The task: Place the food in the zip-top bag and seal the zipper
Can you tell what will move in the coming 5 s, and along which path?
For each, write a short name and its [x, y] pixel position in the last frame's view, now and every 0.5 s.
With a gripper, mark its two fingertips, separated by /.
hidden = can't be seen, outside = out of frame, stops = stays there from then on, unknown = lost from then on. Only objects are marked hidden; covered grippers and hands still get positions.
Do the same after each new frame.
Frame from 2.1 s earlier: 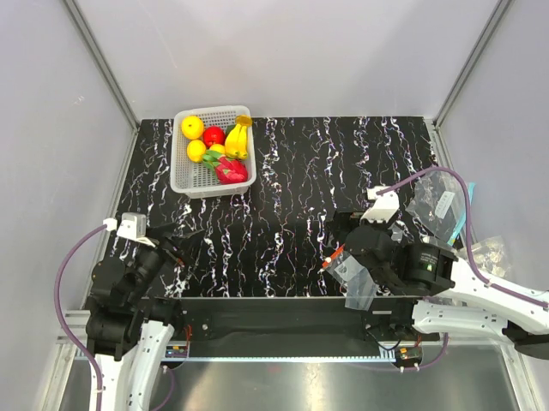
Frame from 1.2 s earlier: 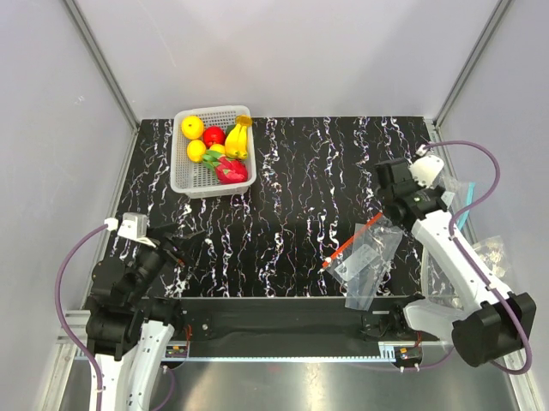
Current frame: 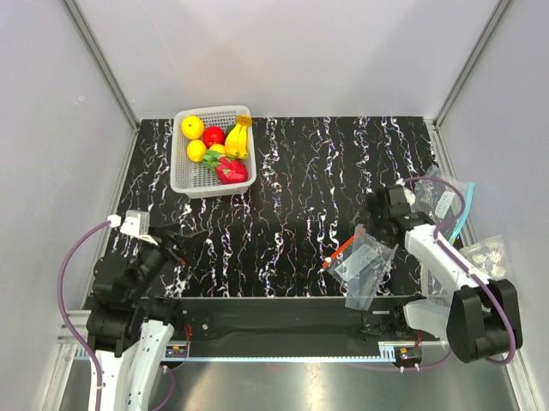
clear zip-top bag with orange zipper: [365, 259] [365, 259] [349, 254] [334, 248] [323, 247] [321, 249] [322, 251] [325, 252] [325, 255] [321, 260] [321, 266]
robot's left gripper: [181, 223]/[207, 229] [180, 223]/[207, 229] [181, 223]/[207, 229] [201, 221]/[223, 228] [248, 231]/[268, 240] [268, 249]/[290, 256] [279, 260]/[294, 265] [287, 265]/[297, 266] [299, 271]/[299, 271] [285, 247]/[285, 247] [285, 261]/[285, 261]
robot's right gripper: [354, 223]/[377, 238] [346, 236]/[369, 247] [354, 239]/[354, 239] [347, 222]/[347, 222] [340, 220]/[340, 220] [341, 228]/[341, 228] [342, 228]/[342, 228] [343, 228]/[343, 228] [345, 228]/[345, 228] [355, 232]/[366, 235] [338, 221]/[356, 227]

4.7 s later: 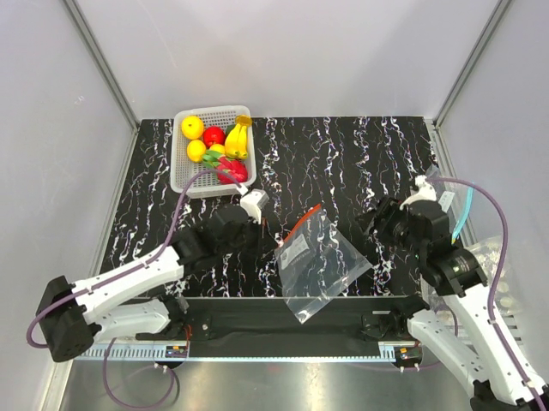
clear zip-top bag with orange zipper: [319, 261] [322, 269] [323, 274] [322, 274] [320, 274] [318, 271] [315, 268] [311, 269] [307, 270] [304, 269] [302, 269]
robot's left gripper: [277, 245]/[277, 245] [288, 275]/[288, 275] [295, 284]/[295, 284] [287, 279]/[297, 287] [289, 281]/[297, 285] [301, 284]/[301, 284] [302, 284]/[302, 284] [301, 284]/[301, 284] [289, 278]/[292, 280] [272, 250]/[287, 256] [278, 241]/[296, 248]
robot's right gripper: [356, 218]/[374, 224] [331, 240]/[347, 247] [317, 245]/[329, 250] [317, 248]/[332, 255] [321, 258]/[334, 266] [317, 252]/[326, 258] [318, 252]/[320, 253] [312, 255]/[312, 255] [305, 262]/[305, 262] [303, 252]/[303, 252] [298, 258]/[298, 258]

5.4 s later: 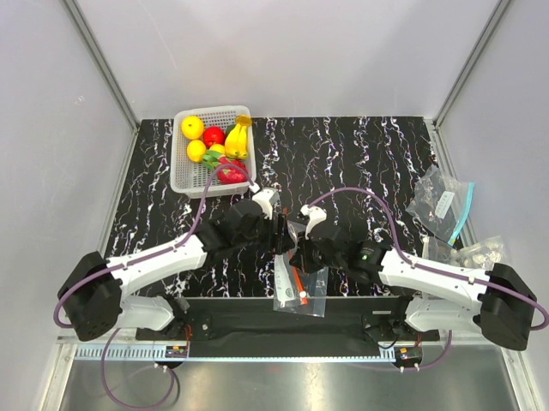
clear zip-top bag with orange zipper: [299, 269] [302, 269] [305, 268] [305, 266] [302, 262] [298, 258] [295, 253] [305, 234] [308, 217] [305, 221] [299, 230]
robot's left gripper: [275, 239]/[293, 244] [286, 241]/[286, 241] [284, 242]/[284, 242] [281, 242]/[281, 242] [280, 242]/[280, 242] [281, 241]/[281, 241] [265, 228]/[284, 234] [254, 224]/[273, 239] [258, 222]/[273, 249] [273, 227]/[283, 252] [282, 229]/[282, 229]
robot's right gripper: [292, 261]/[292, 261] [288, 264]/[290, 263] [285, 262]/[296, 257] [272, 262]/[286, 257] [270, 260]/[281, 256] [271, 262]/[281, 260] [290, 257]/[290, 257] [312, 210]/[312, 210] [320, 201]/[320, 201] [318, 201]/[318, 201] [316, 207]/[316, 207]

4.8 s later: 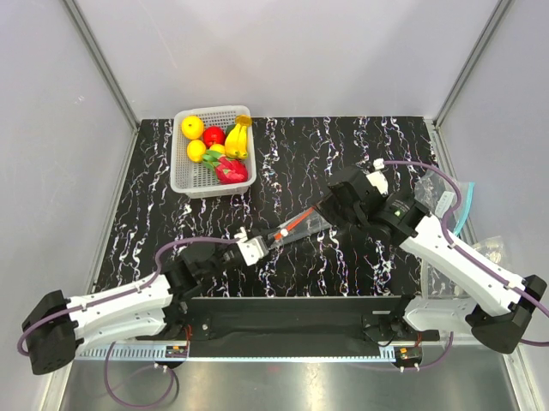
clear zip-top bag with orange zipper: [303, 224] [294, 239] [290, 246] [287, 250] [284, 251] [282, 252] [267, 249] [255, 244] [243, 236] [253, 240] [256, 254]
robot's left gripper: [280, 230]/[282, 233] [273, 223]/[273, 223] [273, 228]/[273, 228] [273, 231]/[273, 231] [272, 233]/[272, 233] [271, 232]/[271, 232] [261, 220]/[261, 220] [244, 206]/[244, 206] [232, 193]/[232, 193] [245, 211]/[245, 211] [249, 223]/[249, 223]
robot's right gripper: [315, 204]/[315, 204] [308, 205]/[333, 219] [280, 241]/[293, 225] [277, 236]/[285, 222] [272, 241]/[278, 228] [270, 234]/[270, 234] [275, 236]/[276, 236] [287, 245]/[287, 245] [293, 263]/[293, 263] [290, 270]/[301, 251] [270, 255]/[278, 243]

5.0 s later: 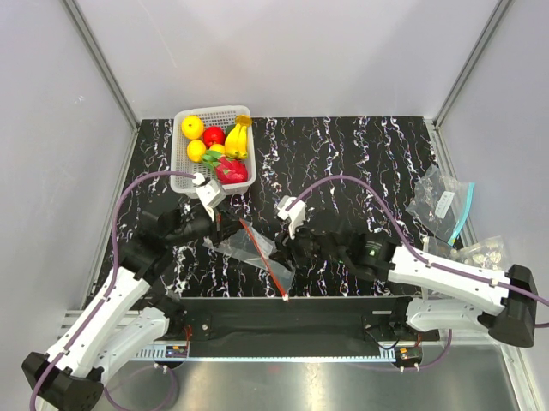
clear zip-top bag with orange zipper: [256, 253] [255, 254] [255, 254] [254, 253] [254, 253] [250, 251] [248, 247] [261, 241] [287, 231] [300, 221] [290, 217]
robot's left gripper: [249, 223]/[249, 223] [249, 225]/[249, 225] [249, 225]/[249, 225] [248, 225]/[248, 225] [248, 225]/[248, 225] [248, 225]/[248, 225] [250, 226]/[250, 226] [245, 211]/[256, 224] [253, 205]/[272, 212] [271, 213]/[285, 219] [277, 215]/[284, 217]
robot's right gripper: [271, 255]/[279, 243] [263, 258]/[271, 246] [258, 258]/[265, 247] [259, 257]/[265, 247] [259, 256]/[265, 246] [260, 253]/[266, 245] [263, 248]/[264, 247] [286, 221]/[286, 221] [308, 197]/[308, 197] [295, 200]/[295, 200] [289, 201]/[289, 201]

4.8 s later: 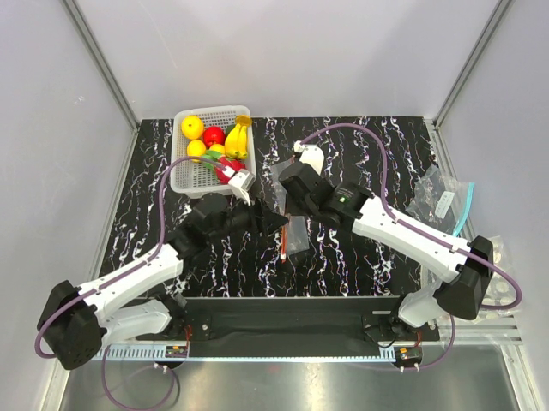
clear zip-top bag with orange zipper: [291, 214] [287, 223] [324, 229] [335, 240] [312, 251] [311, 247] [317, 242] [318, 245] [319, 245] [320, 243] [324, 243]
robot's left gripper: [276, 214]/[288, 219] [276, 212]/[276, 212] [285, 198]/[285, 198] [302, 234]/[302, 234] [271, 233]/[271, 233] [268, 232]/[268, 232] [277, 233]/[280, 233] [270, 225]/[275, 226] [286, 228]/[286, 228] [303, 229]/[303, 229] [319, 237]/[319, 237]
robot's right gripper: [290, 201]/[290, 201] [290, 203]/[290, 203] [321, 199]/[321, 199] [321, 214]/[321, 214] [323, 228]/[323, 228] [325, 222]/[325, 222] [318, 224]/[318, 224] [310, 225]/[310, 225] [308, 225]/[308, 225] [306, 223]/[306, 223] [306, 219]/[306, 219]

